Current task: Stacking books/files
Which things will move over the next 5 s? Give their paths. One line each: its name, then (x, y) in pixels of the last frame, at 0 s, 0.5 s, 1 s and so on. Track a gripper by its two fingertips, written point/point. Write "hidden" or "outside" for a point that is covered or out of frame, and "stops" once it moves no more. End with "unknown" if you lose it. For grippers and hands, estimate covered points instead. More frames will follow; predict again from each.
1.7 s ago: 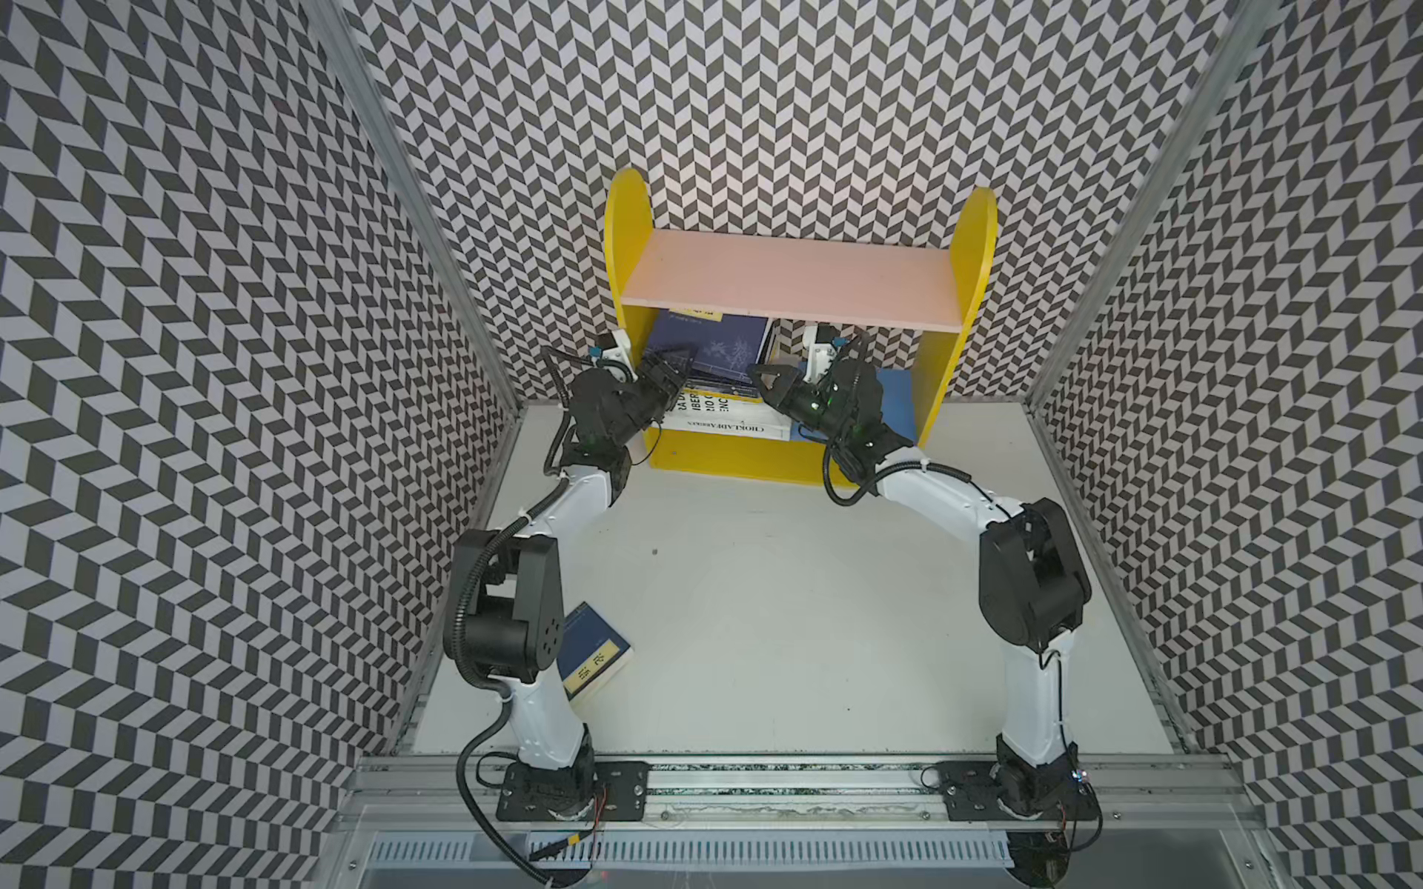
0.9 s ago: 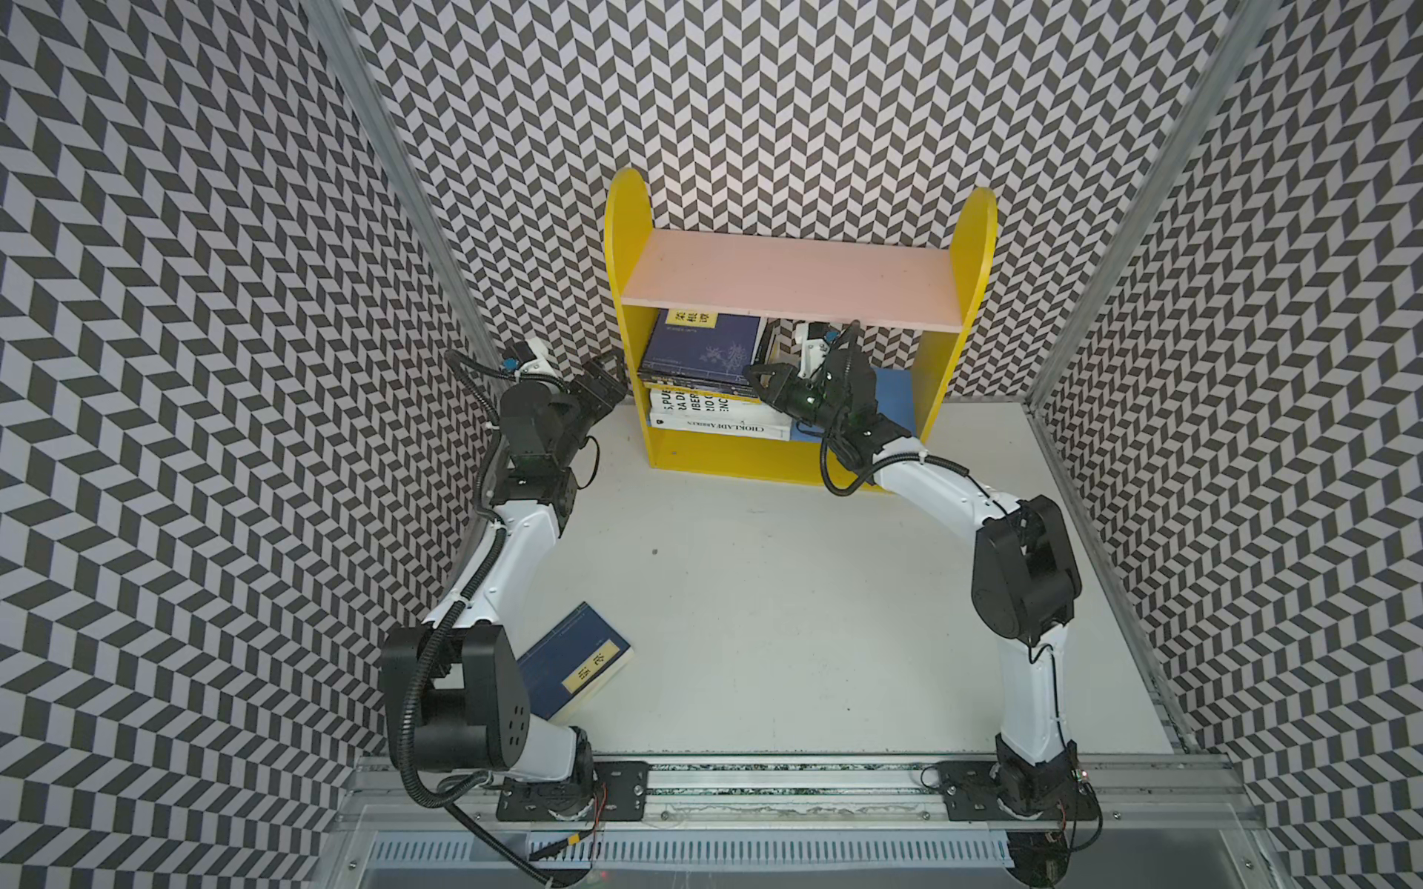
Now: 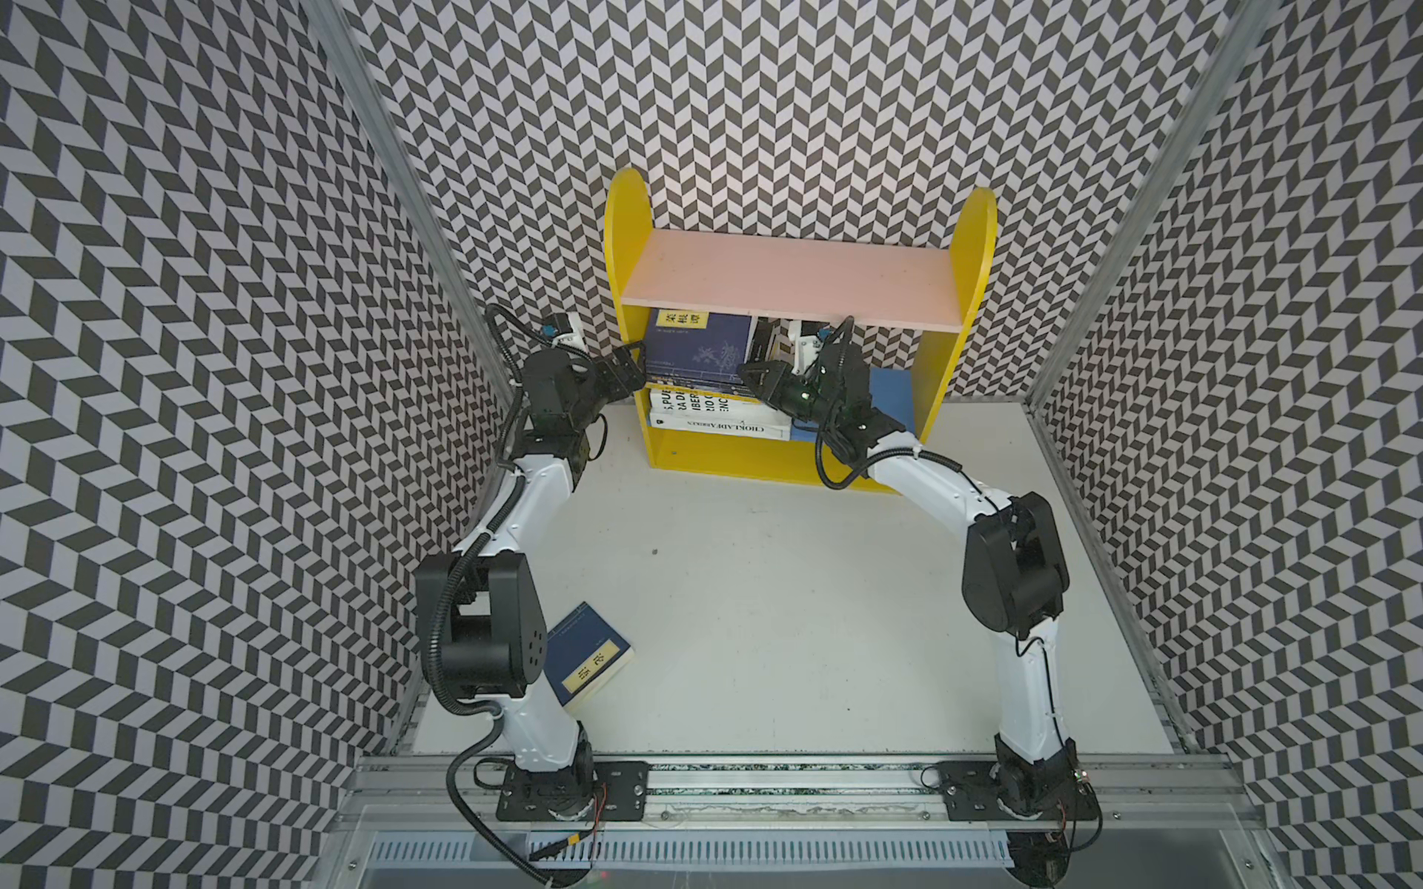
blue book with yellow label: (571, 660) (571, 660) (571, 660) (571, 660) (571, 660) (571, 660) (571, 660) (571, 660) (624, 633) (693, 597) (714, 587)
robot's left gripper: (609, 358)/(645, 345) (624, 372)/(660, 358) (620, 374)/(656, 358) (621, 375)/(657, 359) (618, 392)/(653, 379) (549, 553)/(583, 509) (505, 657)/(524, 597) (500, 694)/(512, 631) (514, 688)/(519, 627) (655, 607)/(681, 565) (644, 542)/(682, 519)
robot's right gripper: (740, 367)/(743, 369) (740, 367)/(742, 369) (736, 360)/(748, 367) (743, 356)/(756, 363) (751, 373)/(770, 376) (771, 425)/(804, 420) (744, 473)/(776, 461) (737, 483)/(768, 472) (728, 482)/(757, 471) (730, 493)/(758, 489) (753, 519)/(775, 524)

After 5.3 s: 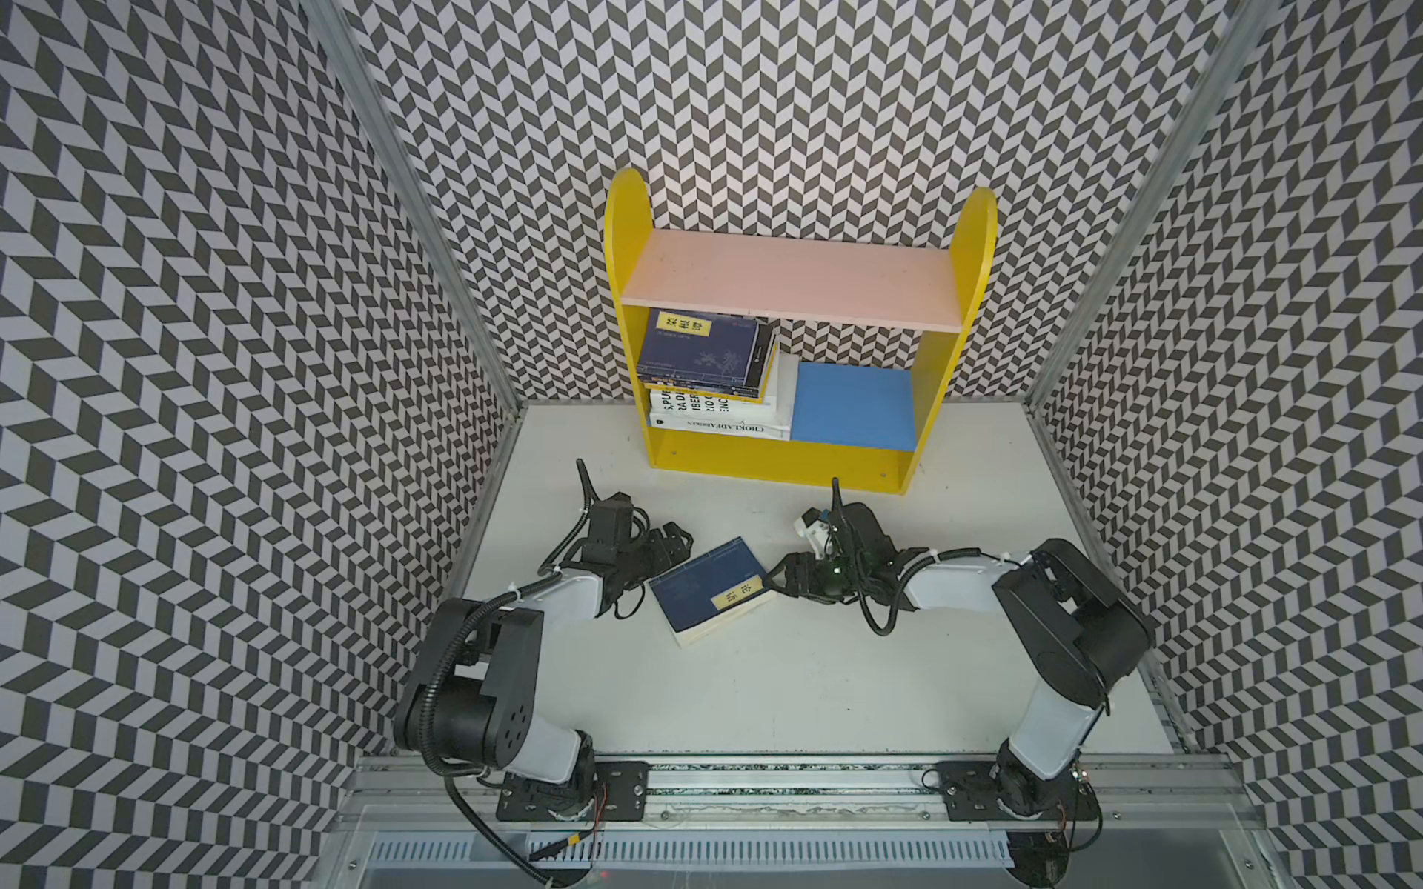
blue book with yellow label: (714, 587) (716, 589) (736, 592) (754, 596) (754, 595) (758, 593) (756, 589) (756, 594) (742, 548) (720, 477) (706, 415)
robot's left gripper: (657, 560)/(693, 540) (671, 568)/(706, 548) (712, 601)/(745, 586) (708, 604)/(738, 585) (715, 600)/(743, 581) (729, 596)/(751, 574) (735, 582)/(750, 567) (736, 594)/(743, 587) (740, 582)/(742, 581) (728, 500)/(730, 501) (686, 399)/(688, 400)
robot's right gripper: (764, 582)/(788, 588) (757, 602)/(780, 609) (765, 534)/(787, 543) (772, 558)/(795, 558) (785, 577)/(792, 576) (776, 569)/(780, 568) (770, 567)/(774, 566) (769, 570)/(773, 569) (771, 576)/(786, 574) (783, 481)/(822, 474) (817, 439)/(836, 425)

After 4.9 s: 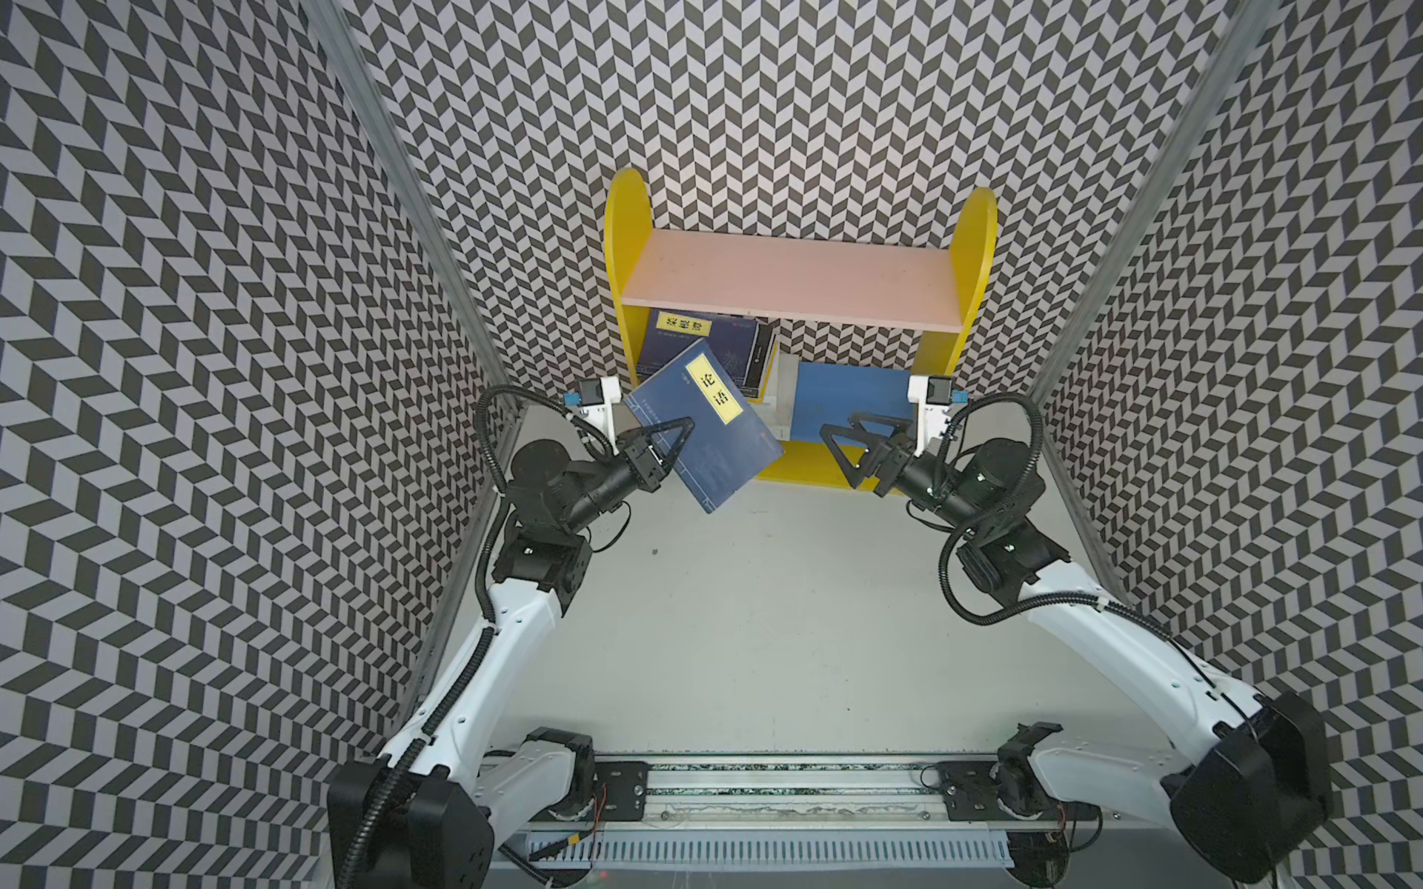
blue book with yellow label: (705, 424) (708, 390) (718, 380) (720, 380) (747, 364) (735, 380) (726, 387) (723, 383) (712, 357) (706, 346) (703, 344)
robot's left gripper: (691, 423)/(692, 423) (684, 378)/(684, 378) (700, 381)/(700, 381) (704, 384)/(703, 384) (716, 412)/(720, 413) (719, 414)/(720, 413) (719, 431)/(719, 430) (717, 410)/(717, 409) (704, 370)/(704, 368) (701, 354)/(701, 352) (701, 345)/(702, 343)
robot's right gripper: (822, 430)/(848, 417) (783, 463)/(792, 446) (762, 440)/(768, 423) (760, 425)/(760, 424) (779, 407)/(779, 406) (766, 420)/(767, 420) (763, 428)/(764, 431) (761, 413)/(765, 419) (766, 374)/(771, 382) (771, 375)/(779, 381) (756, 362)/(769, 363)

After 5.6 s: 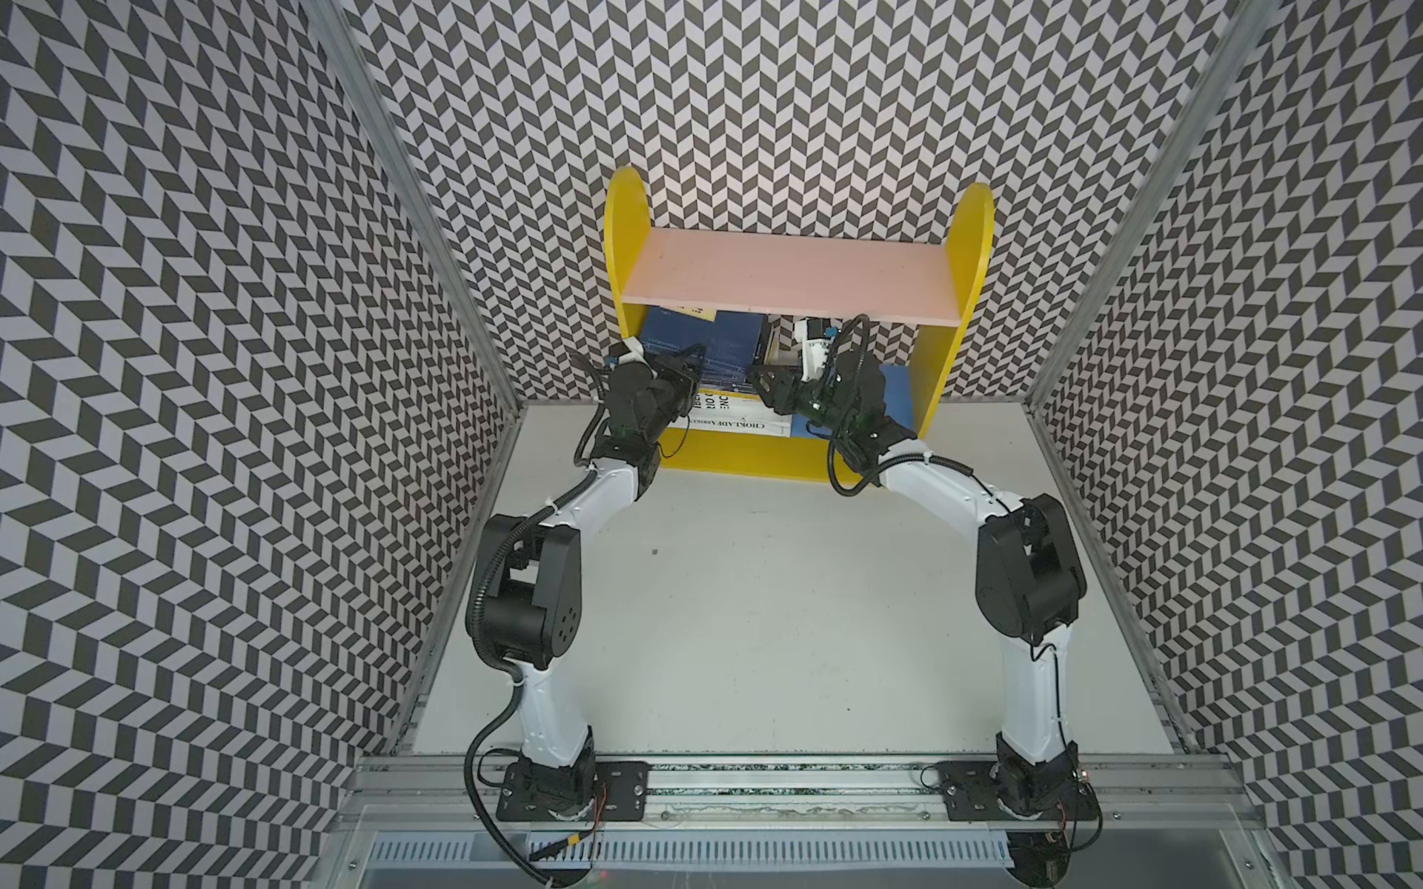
robot's left gripper: (699, 350)/(700, 348) (694, 358)/(697, 343) (694, 358)/(698, 338) (694, 358)/(698, 338) (695, 358)/(699, 338) (695, 359)/(699, 338) (696, 361)/(699, 339) (688, 378)/(694, 350) (615, 389)/(630, 356) (615, 356)/(639, 329) (624, 367)/(650, 342)

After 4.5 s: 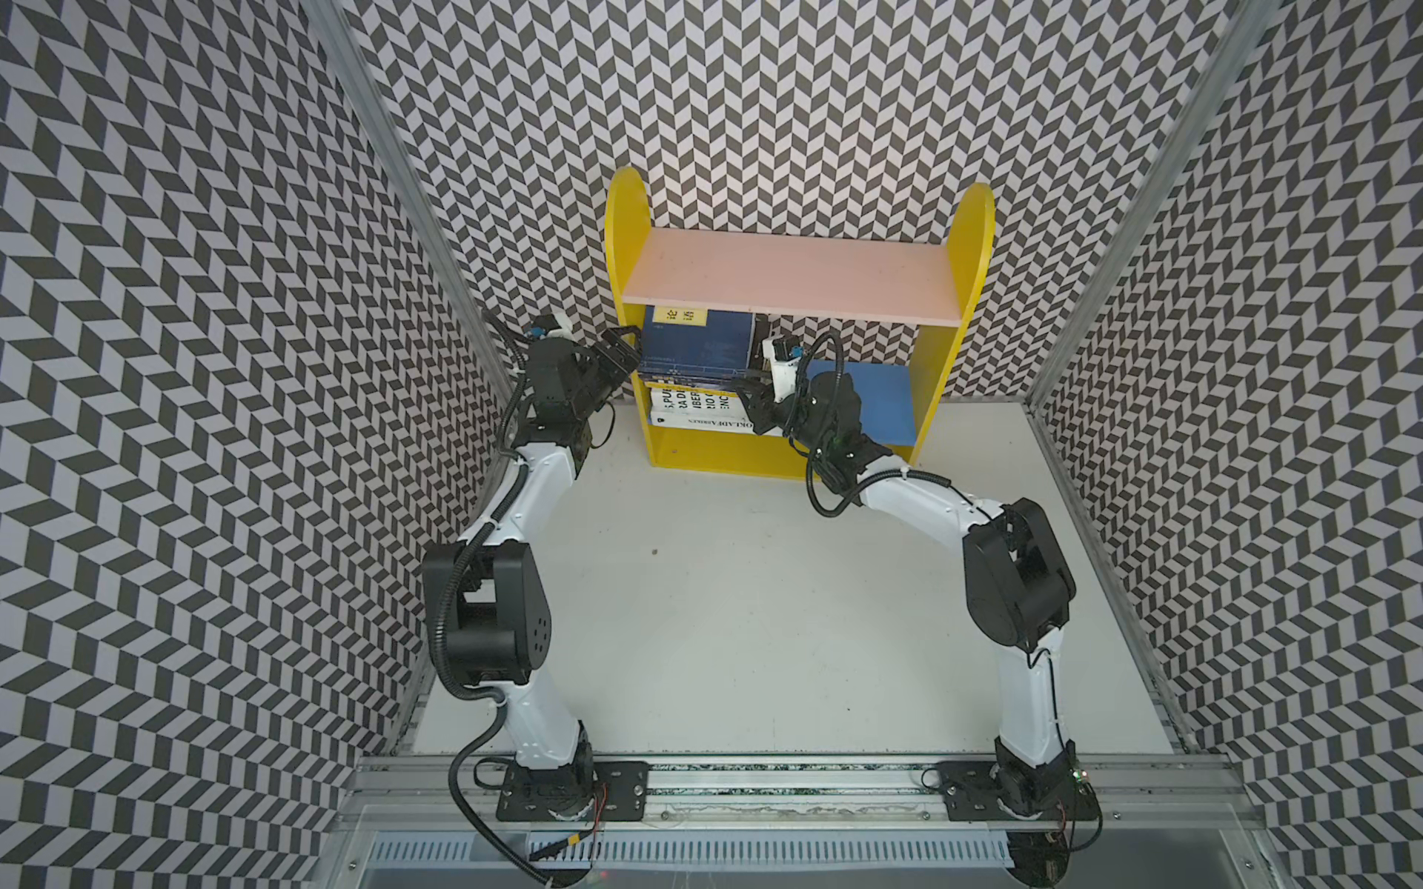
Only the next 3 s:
robot's left gripper: (615, 356)/(639, 329) (624, 367)/(650, 342) (612, 382)/(648, 360) (570, 478)/(621, 459) (545, 528)/(601, 513) (554, 534)/(608, 524) (564, 506)/(618, 502)
robot's right gripper: (730, 380)/(744, 373) (733, 375)/(761, 361) (776, 412)/(823, 385) (855, 443)/(913, 440) (953, 487)/(1013, 512) (979, 517)/(1040, 542) (955, 495)/(1014, 507)

